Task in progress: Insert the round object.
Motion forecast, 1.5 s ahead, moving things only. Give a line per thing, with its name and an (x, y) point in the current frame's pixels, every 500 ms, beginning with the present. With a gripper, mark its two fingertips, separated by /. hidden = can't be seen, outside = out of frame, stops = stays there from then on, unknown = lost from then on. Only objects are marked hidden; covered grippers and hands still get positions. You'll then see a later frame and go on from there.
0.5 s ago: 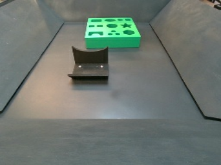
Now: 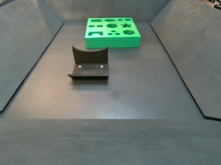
purple cylinder: hidden (111, 1) (111, 12) (115, 18)
robot gripper: outside (104, 0)/(117, 0) (104, 14)/(117, 14) (109, 19)/(121, 19)

